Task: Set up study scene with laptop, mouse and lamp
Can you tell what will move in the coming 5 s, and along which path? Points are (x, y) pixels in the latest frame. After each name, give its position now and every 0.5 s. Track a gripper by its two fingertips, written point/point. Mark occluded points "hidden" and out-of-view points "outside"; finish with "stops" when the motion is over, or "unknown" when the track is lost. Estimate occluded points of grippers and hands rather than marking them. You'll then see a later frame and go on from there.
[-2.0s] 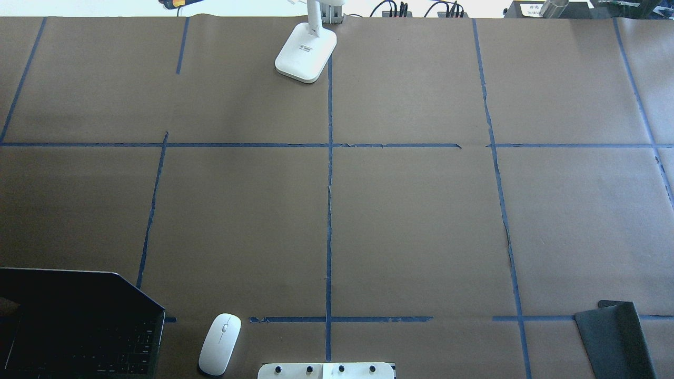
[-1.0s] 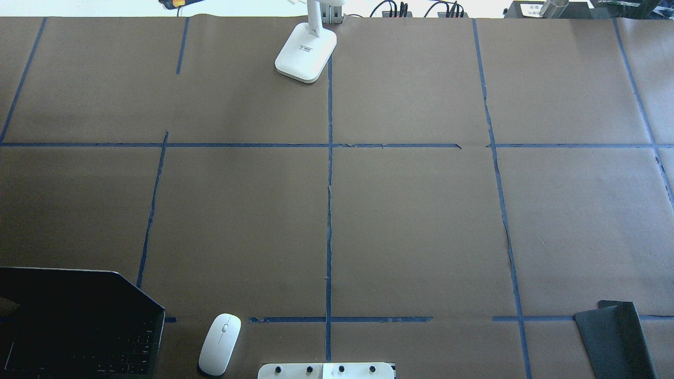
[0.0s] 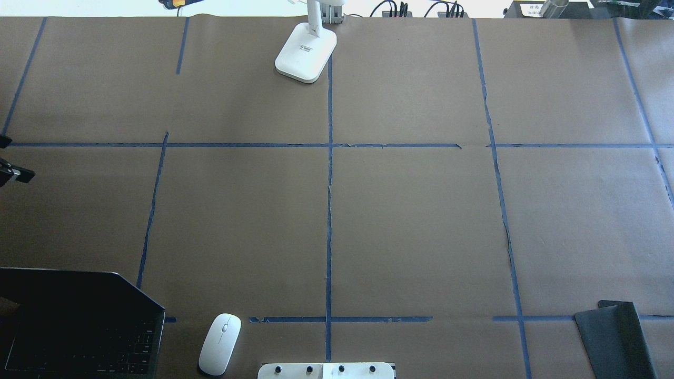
open grey laptop: (76, 335) (76, 335) (76, 335) (80, 331) (96, 319) (128, 291) (163, 220) (216, 155) (245, 121) (247, 116) (247, 115)
robot's left gripper: (8, 146)/(29, 177) (34, 195)/(36, 238) (27, 238)/(12, 287) (34, 263)/(25, 291) (57, 259)/(56, 262) (91, 223)/(90, 226) (139, 152)/(138, 154) (206, 88)/(205, 90) (238, 56)/(238, 58) (239, 53)/(239, 55) (235, 43)/(235, 56)

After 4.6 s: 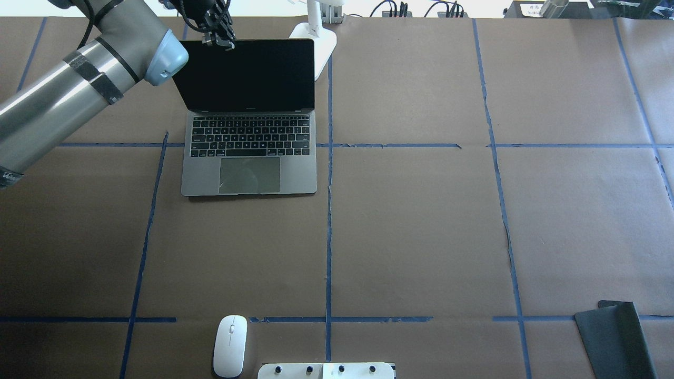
robot's left gripper: (239, 53)/(239, 55) (232, 38)/(233, 54) (189, 21)/(191, 47) (98, 45)/(108, 67) outside/(12, 83) outside outside stops
robot's right gripper: outside outside outside outside outside (668, 203)/outside (637, 256)/outside (632, 296)/(669, 301) (632, 315)/(667, 315) (628, 321)/(657, 321) (627, 322)/(640, 321)

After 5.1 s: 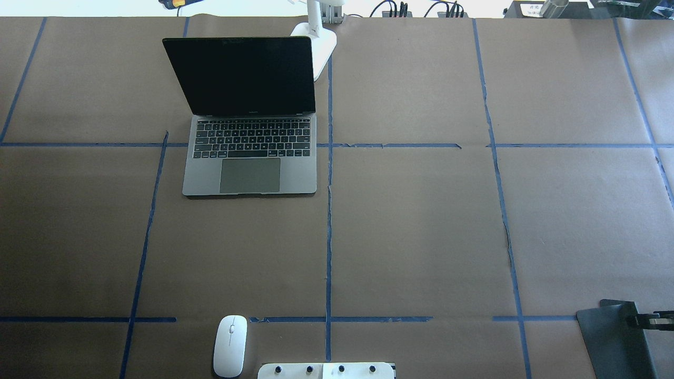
dark grey mouse pad: (617, 342) (578, 317) (538, 291) (487, 246) (429, 189) (378, 156) (339, 135) (335, 136) (348, 143) (356, 147) (360, 147)
robot's right gripper: (628, 322)/(637, 321) (618, 318)/(618, 318) (564, 281)/(565, 281) (497, 210)/(498, 210) (434, 157)/(435, 157) (382, 119)/(382, 119) (346, 96)/(347, 97) (341, 98)/(341, 98) (360, 112)/(361, 113) (379, 125)/(381, 126) (387, 117)/(410, 122)

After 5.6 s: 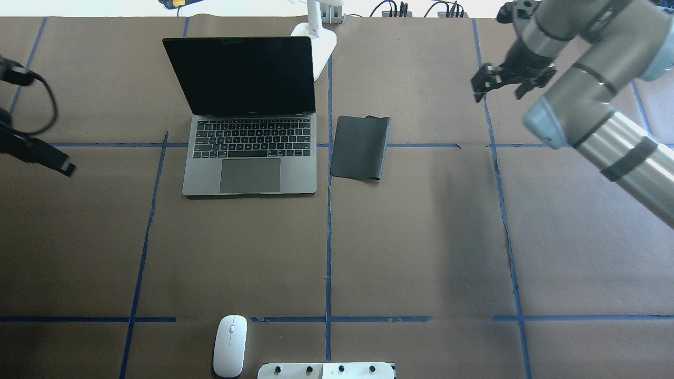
white computer mouse: (231, 345) (231, 345) (231, 345) (231, 345) (231, 345) (232, 335) (235, 318) (279, 262) (340, 202) (373, 159) (372, 150)
robot's left gripper: (33, 161)/(72, 173) (116, 233)/(160, 242) (172, 314)/(216, 320) (204, 356)/(247, 362) (213, 355)/(253, 361) (218, 350)/(246, 353) (221, 329)/(249, 331) (269, 270)/(297, 269) (331, 206)/(358, 204) (363, 160)/(388, 158) (358, 150)/(388, 148)
robot's right gripper: (478, 101)/(515, 99) (610, 136)/(648, 123) outside outside stops

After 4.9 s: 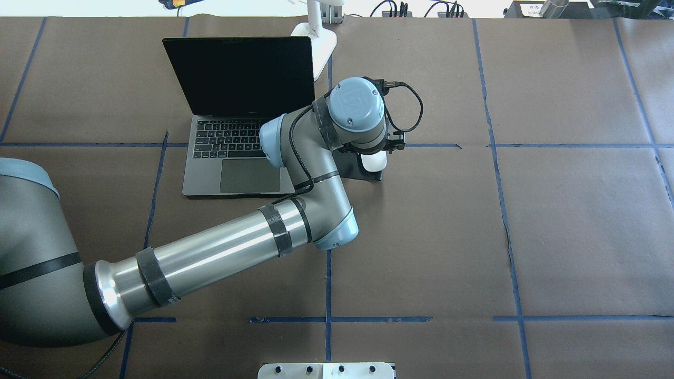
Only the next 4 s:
robot's left gripper: (360, 151)/(388, 149) (352, 147)/(389, 144) (308, 163)/(347, 162) (184, 169)/(225, 180) (3, 144)/(42, 161) outside outside outside outside

